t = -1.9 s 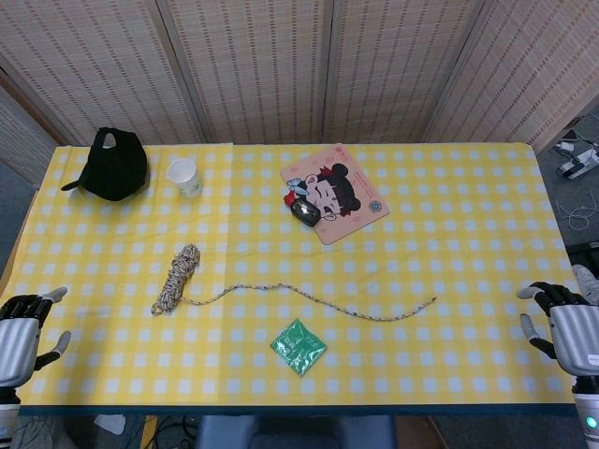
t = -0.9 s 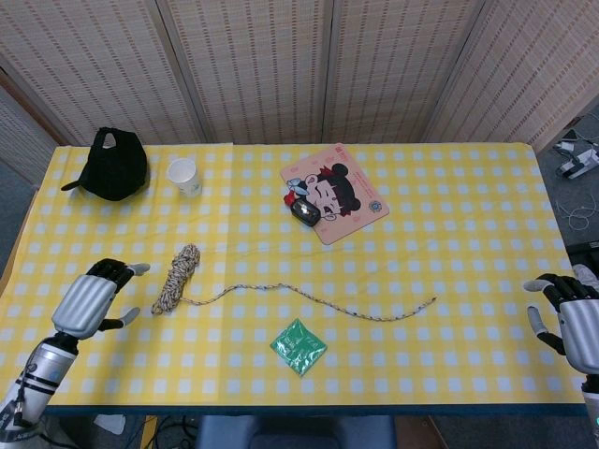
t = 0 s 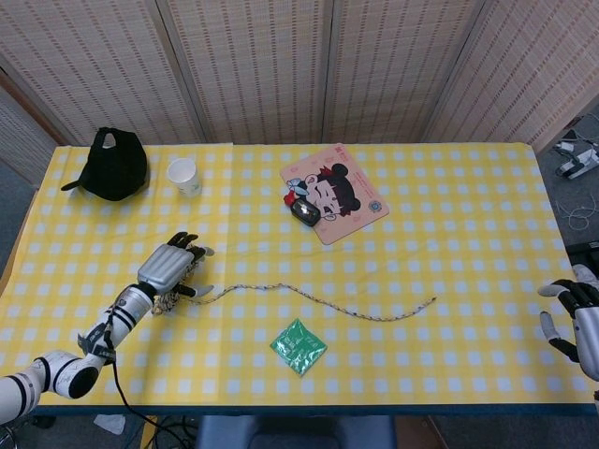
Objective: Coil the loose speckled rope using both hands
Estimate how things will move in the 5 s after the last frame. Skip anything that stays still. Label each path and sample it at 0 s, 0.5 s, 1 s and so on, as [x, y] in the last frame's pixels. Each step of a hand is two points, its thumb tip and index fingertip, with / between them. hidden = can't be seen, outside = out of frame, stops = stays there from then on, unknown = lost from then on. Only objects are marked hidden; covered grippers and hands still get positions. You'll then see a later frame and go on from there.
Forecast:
speckled rope: [227, 289] [226, 291] [216, 295] [216, 295] [215, 296] [215, 296] [216, 295] [217, 291] stops
left robot hand: [212, 287]/[213, 253] [202, 275]/[195, 249] [160, 277]/[145, 262] [145, 285]/[147, 264] [138, 293]/[149, 270] [143, 300]/[152, 281] [147, 301]/[156, 285] [149, 299]/[156, 283] [153, 297]/[158, 279] [153, 299]/[157, 281] [154, 302]/[157, 283]
right robot hand: [544, 312]/[538, 292] [548, 314]/[544, 293] [541, 311]/[535, 290] [542, 313]/[537, 292] [544, 315]/[540, 294] [547, 315]/[543, 295] [548, 315]/[544, 295] [541, 314]/[535, 293] [501, 308]/[492, 288] [416, 312]/[409, 296] [375, 316]/[370, 305]

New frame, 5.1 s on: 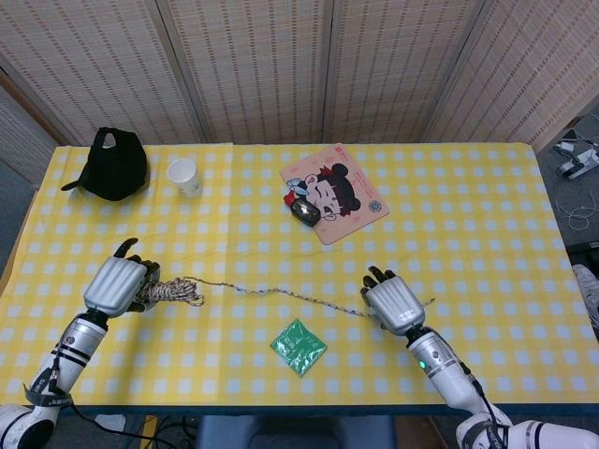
speckled rope: [220, 289] [222, 289] [221, 290] [222, 290] [223, 291] [224, 291] [222, 286] [221, 272] [226, 257] [240, 251] [259, 253]
left robot hand: [154, 303]/[158, 283] [157, 302]/[162, 283] [156, 304]/[160, 283] [157, 305]/[162, 285] [159, 305]/[163, 285] [160, 305]/[164, 285] [159, 298]/[160, 277] [167, 282]/[165, 259] [191, 268]/[188, 246] [222, 263]/[218, 240] [248, 266]/[244, 242]
right robot hand: [373, 316]/[368, 305] [373, 316]/[369, 306] [369, 317]/[364, 307] [368, 312]/[364, 305] [370, 310]/[367, 303] [371, 309]/[368, 302] [373, 306]/[370, 300] [362, 296]/[358, 289] [327, 281]/[322, 274] [287, 261]/[281, 253] [273, 240]/[268, 231]

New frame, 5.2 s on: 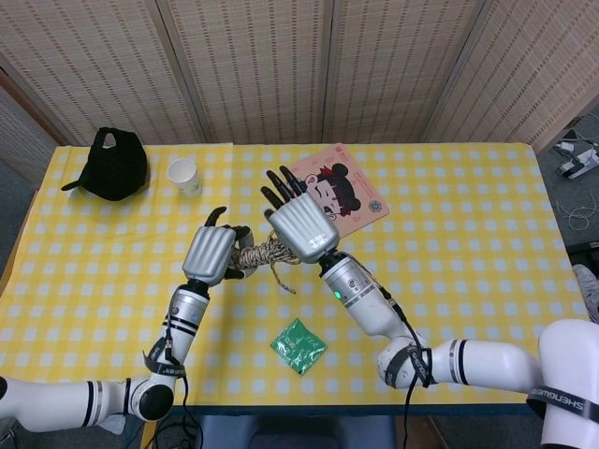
speckled rope: [267, 255] [279, 262] [283, 264] [267, 243] [241, 211] [216, 204] [224, 224] [240, 248] [265, 274] [273, 275] [270, 263]
left robot hand: [256, 268]/[252, 244] [267, 276]/[265, 251] [272, 280]/[270, 253] [256, 262]/[250, 233] [228, 233]/[218, 202] [203, 220]/[192, 193] [208, 238]/[201, 214] [227, 263]/[224, 239] [249, 287]/[249, 263] [261, 290]/[259, 265] [260, 282]/[256, 254]
right robot hand: [276, 233]/[271, 223] [294, 221]/[289, 209] [310, 221]/[305, 208] [322, 238]/[317, 226] [330, 261]/[325, 251] [319, 279]/[313, 270] [279, 271]/[272, 262] [259, 255]/[252, 245] [267, 245]/[260, 233] [284, 239]/[278, 229] [297, 242]/[291, 231]

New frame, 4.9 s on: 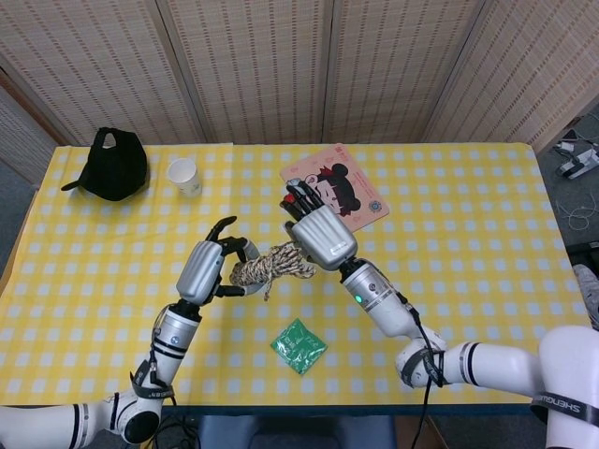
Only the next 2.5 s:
speckled rope: [272, 266] [261, 254] [241, 228] [220, 228] [194, 230] [183, 229]
left robot hand: [263, 284]/[258, 256] [248, 274]/[245, 244] [231, 247]/[223, 219] [208, 244]/[200, 217] [182, 244]/[175, 219] [169, 244]/[162, 219]
right robot hand: [294, 241]/[287, 230] [311, 244]/[306, 233] [323, 250]/[319, 238] [356, 258]/[343, 218] [428, 271]/[416, 219] [475, 288]/[470, 239]

